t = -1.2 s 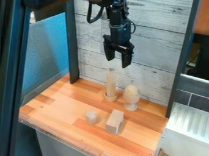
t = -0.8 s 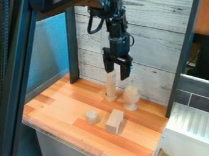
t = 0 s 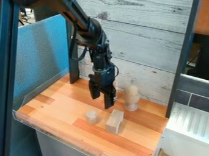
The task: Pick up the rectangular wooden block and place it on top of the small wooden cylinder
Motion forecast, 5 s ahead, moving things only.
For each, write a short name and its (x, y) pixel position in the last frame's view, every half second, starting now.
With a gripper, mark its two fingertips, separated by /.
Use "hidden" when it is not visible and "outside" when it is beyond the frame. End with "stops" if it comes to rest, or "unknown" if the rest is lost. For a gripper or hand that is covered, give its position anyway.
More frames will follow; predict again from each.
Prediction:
rectangular wooden arch block: (115, 121) (115, 121) (115, 121) (115, 121) (115, 121) (115, 121) (109, 113) (103, 102) (97, 98) (92, 103) (90, 106)
black robot gripper: (96, 98)/(108, 108) (104, 107)/(118, 118) (108, 108)/(123, 119) (107, 111)/(124, 120) (105, 114)/(122, 125) (106, 120)/(120, 128) (102, 113)/(115, 120) (95, 102)/(108, 108) (89, 97)/(102, 103) (84, 102)/(97, 107) (83, 105)/(95, 110)

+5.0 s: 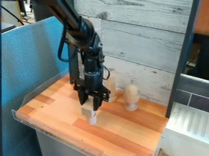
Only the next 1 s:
rectangular wooden arch block: (90, 106) (90, 108) (90, 111)
black robot gripper: (83, 105)/(95, 110) (82, 107)/(95, 113) (82, 110)/(95, 116)

